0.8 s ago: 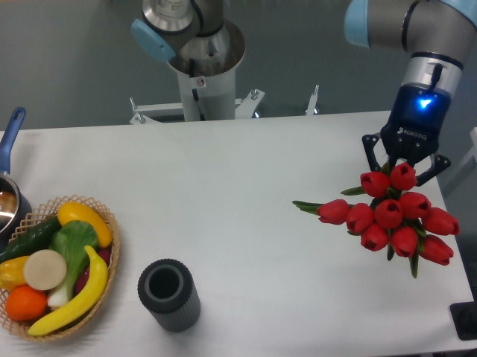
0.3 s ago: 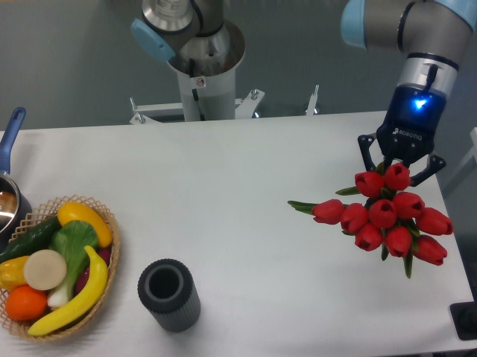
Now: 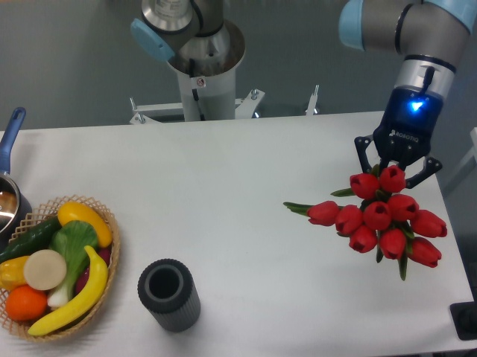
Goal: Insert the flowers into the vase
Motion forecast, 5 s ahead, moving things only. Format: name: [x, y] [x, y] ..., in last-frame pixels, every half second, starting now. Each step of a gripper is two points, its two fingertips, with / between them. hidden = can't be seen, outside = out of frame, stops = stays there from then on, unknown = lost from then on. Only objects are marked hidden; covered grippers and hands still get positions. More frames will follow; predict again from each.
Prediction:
red tulip bouquet: [379, 216] [347, 227] [296, 229] [231, 209] [184, 182] [155, 186] [141, 202] [130, 217] [126, 227] [132, 242] [138, 255]
gripper: [380, 209]/[370, 206] [365, 217]/[356, 213] [319, 236]/[310, 231] [251, 235]/[244, 228] [205, 218]/[200, 212] [174, 224]/[170, 217] [158, 236]/[154, 228] [152, 251]/[148, 243] [146, 255]/[142, 247] [151, 265]/[147, 258] [155, 273]/[152, 265]

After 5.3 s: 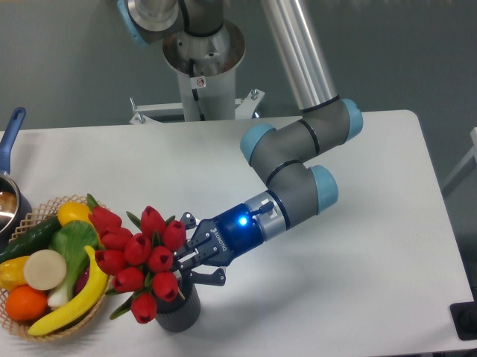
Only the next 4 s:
red tulip bouquet: [142, 262] [145, 271] [142, 276] [139, 281] [140, 286] [145, 288] stops
gripper: [158, 278]/[154, 270] [162, 286]/[158, 278] [162, 287]/[158, 278] [164, 290]/[157, 276] [166, 292]/[155, 272] [173, 296]/[154, 259] [191, 278]/[167, 237] [251, 251]/[216, 216] [337, 221]/[294, 198]

